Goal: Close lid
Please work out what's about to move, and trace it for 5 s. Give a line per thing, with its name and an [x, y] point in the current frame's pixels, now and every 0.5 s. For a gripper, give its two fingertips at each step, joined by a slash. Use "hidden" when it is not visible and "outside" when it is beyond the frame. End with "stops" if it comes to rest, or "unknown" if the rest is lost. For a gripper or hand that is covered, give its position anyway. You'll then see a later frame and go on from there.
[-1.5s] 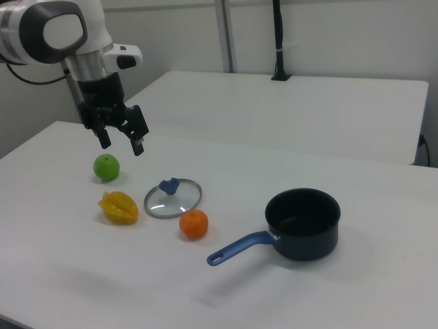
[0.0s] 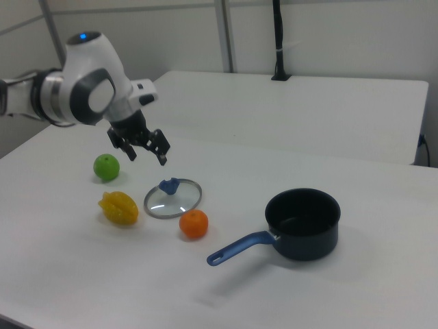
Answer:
glass lid with blue knob: [172, 197] [172, 197] [172, 197] [172, 197] [172, 197] [206, 191] [243, 184] [278, 182] [296, 204] [301, 206] [302, 207]
gripper: [164, 162]/[136, 159] [176, 178]/[150, 174] [182, 190]/[157, 185] [181, 190]/[158, 185] [178, 190]/[161, 186] [181, 174]/[164, 169] [226, 155]/[209, 149] [287, 173]/[267, 166] [305, 198]/[286, 187] [306, 197]/[287, 187] [312, 202]/[293, 190]

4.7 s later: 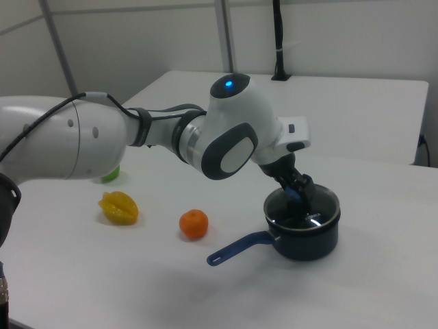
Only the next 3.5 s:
gripper: [309, 199]/[290, 188] [311, 203]/[292, 191] [310, 205]/[291, 193] [312, 202]/[293, 190] [312, 203]/[293, 191] [310, 205]/[291, 193] [312, 204]/[285, 187] [256, 160]/[230, 149]

